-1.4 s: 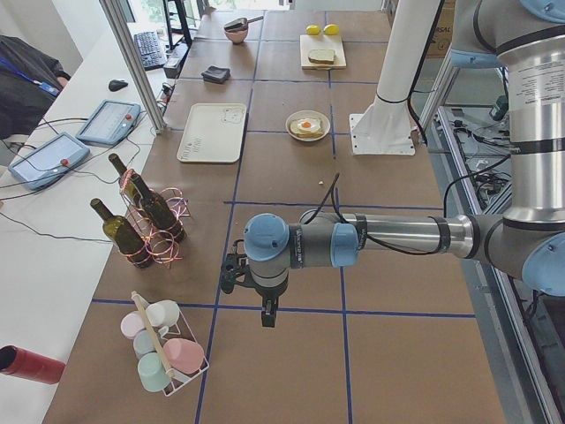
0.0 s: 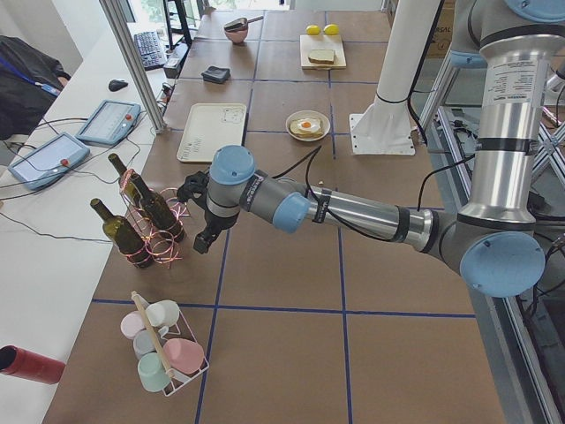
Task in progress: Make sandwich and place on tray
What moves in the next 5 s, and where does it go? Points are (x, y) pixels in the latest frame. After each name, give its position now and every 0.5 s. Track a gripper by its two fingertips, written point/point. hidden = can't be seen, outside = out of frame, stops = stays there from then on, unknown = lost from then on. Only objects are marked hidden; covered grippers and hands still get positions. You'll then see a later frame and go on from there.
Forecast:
plain top bread slice: (321, 57) (321, 57) (321, 57) (321, 57) (321, 57) (321, 57) (321, 57) (321, 56) (321, 56) (315, 53) (308, 50)
robot's left gripper: (204, 249)/(225, 227) (206, 236)/(226, 214) (213, 222)/(228, 200) stops
robot's right gripper: (283, 7)/(281, 3) (291, 24)/(290, 19) (307, 36)/(307, 30) (315, 50)/(315, 44) (319, 54)/(318, 48) (322, 53)/(321, 48) (324, 54)/(323, 49) (324, 54)/(323, 52) (324, 54)/(324, 53) (322, 52)/(322, 52) (313, 47)/(313, 47)

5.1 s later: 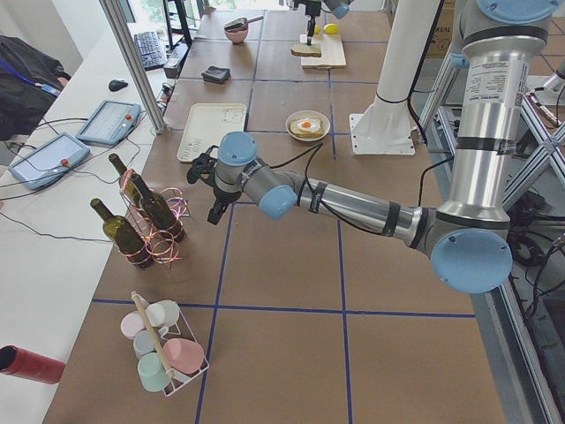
plain top bread slice: (306, 49) (296, 65) (291, 84) (301, 110) (304, 121) stops
robot's left gripper: (216, 221)/(230, 198) (215, 222)/(230, 199) (215, 223)/(229, 200) (216, 224)/(230, 201) (216, 225)/(230, 201) (215, 218)/(228, 195) (231, 191)/(240, 169) (262, 165)/(266, 144) (286, 152)/(286, 134) (301, 147)/(300, 133) (309, 148)/(308, 136)
robot's right gripper: (308, 48)/(308, 48) (291, 62)/(291, 62) (301, 96)/(301, 96) (305, 114)/(305, 114) (306, 116)/(306, 115) (306, 115)/(306, 113) (299, 99)/(299, 91) (282, 78)/(281, 67) (274, 58)/(272, 49) (272, 49)/(270, 40) (271, 44)/(270, 35)

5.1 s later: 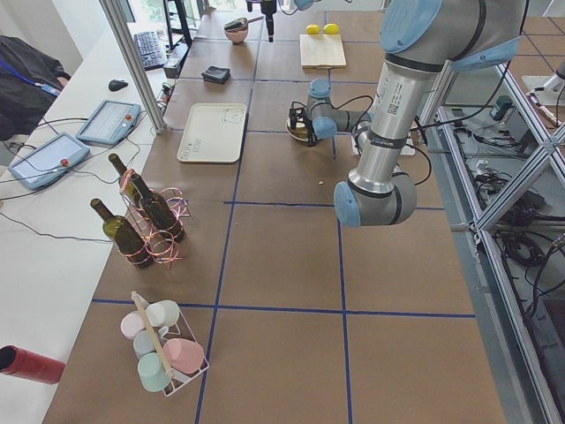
plain top bread slice: (304, 121) (303, 120) (302, 118) (289, 116) (258, 111) (229, 108) (214, 116) (205, 124) stops
white plate with bread and fried egg: (307, 125) (307, 123) (306, 121) (292, 118) (261, 113) (233, 110) (217, 119) (209, 126) stops
robot's left gripper: (309, 147)/(309, 138) (309, 144)/(309, 141) (309, 141)/(309, 140) (305, 131)/(305, 130) (277, 121)/(277, 120) (246, 123)/(246, 122) (229, 132)/(228, 132) (225, 135)/(224, 134) (234, 144)/(226, 133) (246, 150)/(240, 131) (242, 166)/(245, 147)
robot's right gripper: (271, 44)/(270, 35) (271, 44)/(269, 35) (270, 43)/(269, 34) (269, 41)/(268, 32) (269, 36)/(268, 28) (270, 36)/(270, 27) (271, 36)/(271, 28) (271, 36)/(271, 27) (270, 36)/(271, 27) (270, 36)/(270, 27) (270, 28)/(271, 19)

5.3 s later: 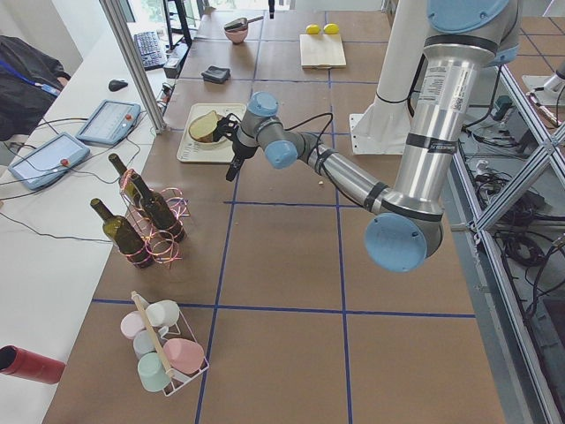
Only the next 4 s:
robot's left gripper: (229, 180)/(239, 162) (202, 211)/(220, 194) (202, 273)/(221, 250) (218, 297)/(233, 270) (236, 312)/(247, 281) (240, 308)/(251, 277) stops
robot's right gripper: (272, 21)/(271, 12) (274, 13)/(273, 5) (276, 11)/(275, 3) (279, 11)/(279, 3) (281, 9)/(281, 2) (286, 7)/(286, 0) stops

